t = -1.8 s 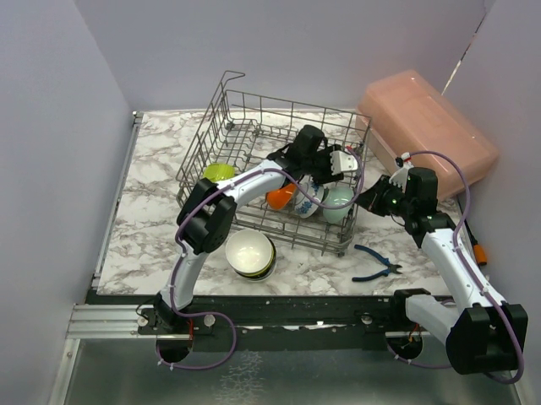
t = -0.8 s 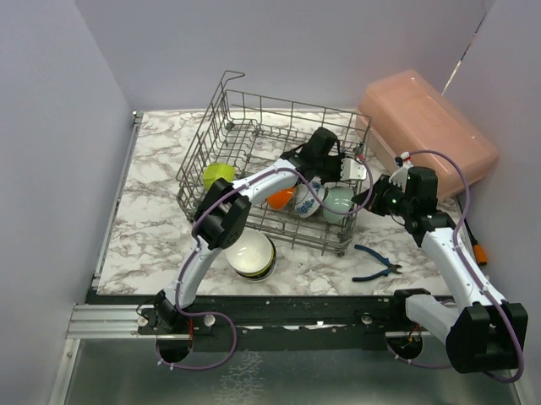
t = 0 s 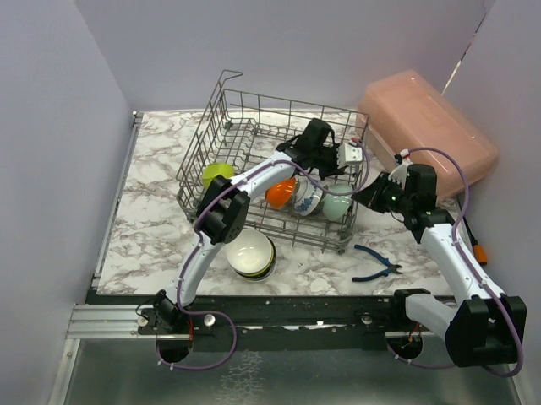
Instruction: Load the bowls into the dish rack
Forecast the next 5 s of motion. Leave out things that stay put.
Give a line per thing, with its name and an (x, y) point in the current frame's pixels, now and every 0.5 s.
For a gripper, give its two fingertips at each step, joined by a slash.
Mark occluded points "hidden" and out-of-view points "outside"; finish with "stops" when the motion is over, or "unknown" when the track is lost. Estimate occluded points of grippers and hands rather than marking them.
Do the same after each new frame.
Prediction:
robot's left gripper: (343, 171)/(343, 171) (343, 166)/(343, 166) (342, 164)/(342, 164) (340, 161)/(340, 161) (336, 152)/(336, 152) (331, 147)/(334, 154) (314, 106)/(328, 128) (242, 142)/(271, 159) (213, 222)/(240, 219) (210, 250)/(238, 245) (229, 250)/(232, 250)
robot's right gripper: (353, 197)/(354, 197) (354, 193)/(354, 193) (354, 191)/(355, 191) (354, 189)/(354, 189) (351, 188)/(352, 188) (350, 189)/(351, 189) (346, 186)/(361, 189) (345, 190)/(364, 188) (341, 200)/(357, 198) stops

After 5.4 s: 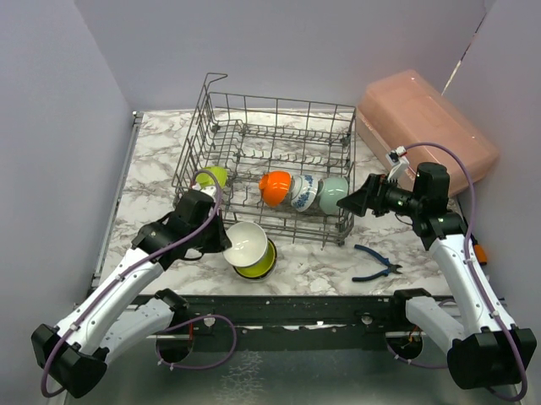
white bowl: (245, 245) (259, 226) (278, 211) (287, 200) (286, 194) (286, 192) (288, 184) (302, 168) (314, 161) (327, 152) (340, 145)
robot's left gripper: (231, 244)/(231, 244) (244, 223)/(245, 223) (274, 204)/(274, 204) (279, 193)/(279, 193) (278, 185)/(278, 185) (275, 179)/(278, 180) (270, 163)/(293, 174) (232, 146)/(263, 156) (160, 151)/(192, 153) (177, 169)/(191, 169) (190, 177)/(201, 175)
robot's right gripper: (339, 202)/(354, 200) (337, 201)/(350, 199) (328, 201)/(335, 197) (303, 204)/(308, 200) (289, 198)/(296, 196) (287, 193)/(295, 193) (287, 186)/(299, 187) (301, 165)/(316, 167) (311, 162)/(327, 163) (319, 158)/(337, 159) (330, 146)/(351, 147)

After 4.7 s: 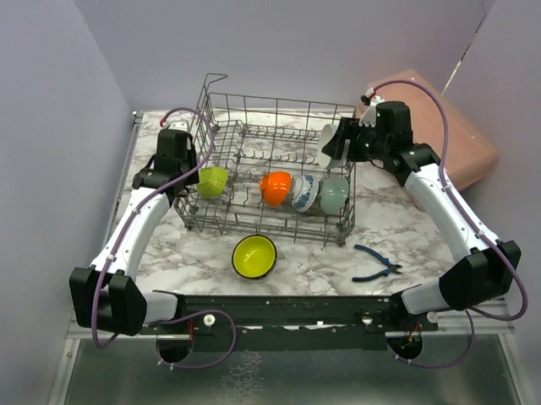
white bowl: (333, 147) (342, 143) (343, 139) (344, 141) (342, 143) (341, 145) stops
lime green square bowl: (212, 181) (216, 188) stops
robot's left gripper: (182, 174)/(194, 173) (189, 181)/(201, 178) (185, 183)/(214, 178) (178, 179)/(209, 177) (171, 183)/(203, 182) (167, 183)/(199, 180) stops
robot's right gripper: (325, 149)/(345, 150) (332, 149)/(353, 149) (330, 137)/(352, 137) (333, 139)/(354, 139) (331, 143)/(352, 142) (329, 147)/(350, 146) (328, 148)/(348, 147) (328, 147)/(348, 147) (324, 148)/(349, 146) (327, 149)/(350, 147) (329, 150)/(351, 146)

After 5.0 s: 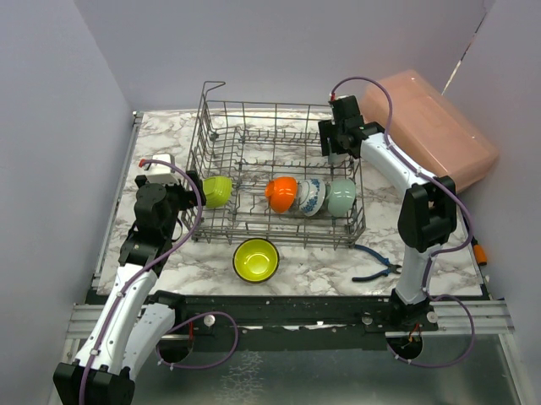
robot's right gripper: (329, 150)/(351, 146) (331, 150)/(352, 143) (332, 148)/(353, 142) (332, 147)/(353, 143) (330, 148)/(351, 143) (328, 147)/(351, 142) (327, 151)/(353, 146) (322, 151)/(348, 143) (317, 152)/(337, 145) (317, 146)/(340, 139) (323, 144)/(342, 138)

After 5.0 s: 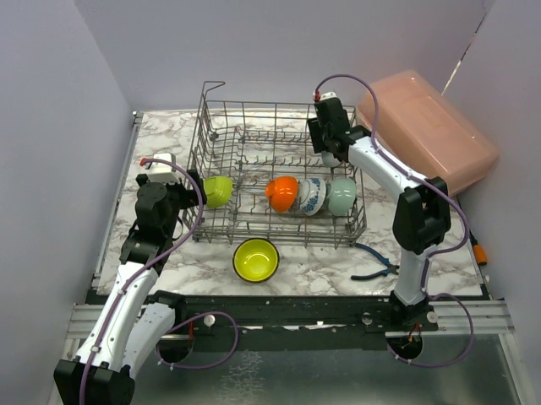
robot's left gripper: (169, 181)/(201, 179) (169, 181)/(201, 179) (169, 181)/(201, 179) (169, 181)/(202, 179) (169, 181)/(201, 179) (172, 170)/(205, 170) (193, 187)/(220, 189) (212, 226)/(231, 229) (223, 241)/(236, 245) (220, 249)/(231, 250) (232, 241)/(245, 245)
robot's right gripper: (323, 144)/(342, 138) (332, 139)/(345, 136) (334, 138)/(346, 136) (335, 134)/(345, 132) (330, 141)/(353, 137) (335, 142)/(361, 139) (322, 173)/(343, 167) (316, 192)/(329, 184) (317, 199)/(326, 188) (317, 203)/(325, 193) (316, 203)/(324, 194)

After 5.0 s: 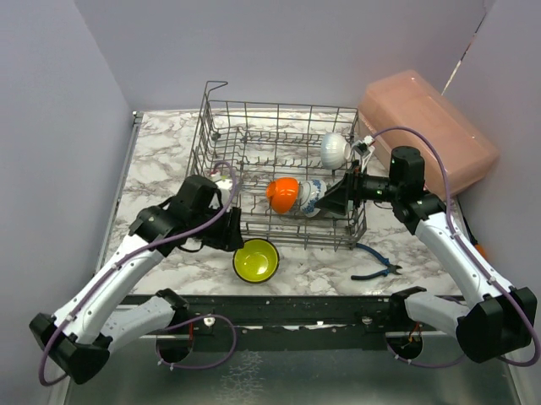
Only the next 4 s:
robot's left gripper: (231, 241)/(244, 245) (244, 248)/(259, 253) (236, 253)/(248, 255) (237, 255)/(249, 256) (245, 260)/(257, 262) (264, 253)/(279, 256) (277, 261)/(280, 262) (277, 261)/(278, 261) (273, 258)/(275, 259)

